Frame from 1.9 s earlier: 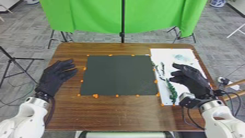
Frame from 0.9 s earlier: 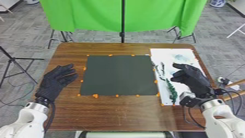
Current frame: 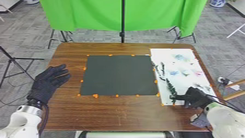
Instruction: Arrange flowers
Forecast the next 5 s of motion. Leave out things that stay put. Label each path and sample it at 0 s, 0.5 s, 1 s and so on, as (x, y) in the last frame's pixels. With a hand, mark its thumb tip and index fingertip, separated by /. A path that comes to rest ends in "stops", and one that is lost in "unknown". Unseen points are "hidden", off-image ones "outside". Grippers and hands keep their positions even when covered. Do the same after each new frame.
green fern sprig: (172, 91) (172, 91) (172, 91) (171, 89) (170, 81) (169, 74) (136, 72) (104, 76) (99, 82) (97, 82) (96, 83)
left hand: (71, 75)/(69, 71) (71, 76)/(69, 71) (72, 76)/(69, 72) (69, 76)/(67, 72) (63, 74)/(60, 69) (56, 72)/(53, 67) (49, 79)/(45, 74) (46, 85)/(43, 80) (53, 83)/(51, 78) (56, 82)/(54, 77) (59, 81)/(57, 76)
right hand: (170, 98)/(185, 103) (168, 96)/(181, 99) (167, 96)/(175, 97) (166, 95)/(170, 95) (165, 87)/(167, 84) (163, 78)/(165, 74) (132, 77)/(134, 73) (102, 81)/(103, 77) (97, 87)/(99, 82) (96, 88)/(97, 84) (94, 89)/(95, 85)

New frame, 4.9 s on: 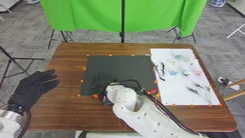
branched sprig with buds: (201, 92) (201, 92) (201, 92) (201, 92) (201, 92) (202, 92) (204, 92) (203, 90) (198, 76) (152, 76) (116, 76)
left hand: (59, 81)/(57, 76) (60, 81)/(58, 76) (58, 83)/(55, 78) (55, 84)/(52, 79) (51, 86)/(48, 81) (51, 86)/(47, 82) (51, 88)/(47, 83) (50, 88)/(47, 83) (50, 89)/(47, 84) (53, 89)/(50, 84) (56, 89)/(54, 84)
right hand: (94, 89)/(95, 85) (94, 89)/(96, 84) (123, 89)/(127, 85) (158, 89)/(167, 87) (194, 89)/(206, 90) (205, 94)/(212, 97) (206, 95)/(211, 98) (204, 92)/(209, 95) (199, 78)/(203, 82) (155, 79)/(158, 80) (119, 81)/(121, 79)

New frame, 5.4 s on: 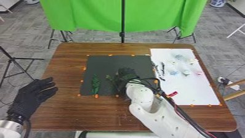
dark narrow-leaved sprig: (159, 71) (159, 71) (159, 71) hidden hidden (159, 71) (158, 71) (157, 71) (156, 72) (155, 73) (154, 75)
right hand: (117, 84)/(119, 82) (116, 86)/(118, 82) (120, 82)/(124, 77) (137, 66)/(147, 63) (147, 68)/(156, 69) (157, 70)/(165, 75) (157, 72)/(162, 76) (156, 73)/(160, 76) (156, 75)/(158, 77) stops

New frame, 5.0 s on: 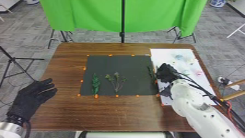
dark narrow-leaved sprig: (154, 75) (153, 76) (153, 77) (153, 78) (154, 80) (151, 80) (141, 80) (134, 82) (136, 84) (137, 84) (138, 83)
right hand: (156, 76)/(158, 79) (155, 77)/(157, 78) (154, 78)/(155, 77) (153, 78)/(154, 76) (152, 76)/(155, 78) (150, 76)/(152, 77) (139, 77)/(141, 76) (132, 80)/(133, 77) (134, 83)/(135, 79) (136, 84)/(136, 79) (136, 84)/(137, 79)

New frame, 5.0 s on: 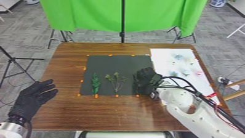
light blue flower: (174, 74) hidden hidden (175, 76) hidden (142, 66) hidden hidden hidden hidden (88, 84)
left hand: (58, 90)/(56, 85) (57, 91)/(55, 87) (57, 91)/(55, 87) (57, 91)/(55, 87) (57, 91)/(54, 87) (57, 91)/(54, 86) (58, 89)/(56, 84) (61, 86)/(58, 81) (64, 81)/(62, 77) (66, 79)/(64, 74) (66, 79)/(64, 74)
right hand: (136, 84)/(137, 79) (168, 76)/(156, 63) (171, 79)/(165, 67) (172, 81)/(173, 71) (164, 74)/(165, 68) (143, 67)/(141, 63) (106, 77)/(103, 72) (81, 85)/(78, 80) (85, 82)/(81, 76) (88, 85)/(84, 78) (89, 86)/(84, 78)

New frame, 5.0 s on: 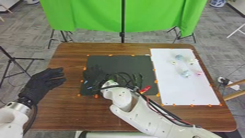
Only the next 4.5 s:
light blue flower: (88, 84) (86, 84) (86, 82) (88, 79) (87, 82) (90, 83) stops
left hand: (66, 79)/(64, 74) (64, 81)/(61, 76) (62, 82)/(60, 78) (62, 84)/(60, 80) (65, 82)/(63, 78) (65, 82)/(64, 77) (65, 82)/(63, 77) (63, 84)/(61, 79) (58, 87)/(56, 82) (56, 88)/(54, 83)
right hand: (89, 86)/(84, 78) (85, 85)/(82, 72) (84, 82)/(84, 68) (86, 78)/(88, 66) (85, 82)/(85, 68) (88, 81)/(87, 69) (89, 79)/(87, 68) (99, 68)/(97, 56) (142, 57)/(143, 44) (184, 69)/(188, 57)

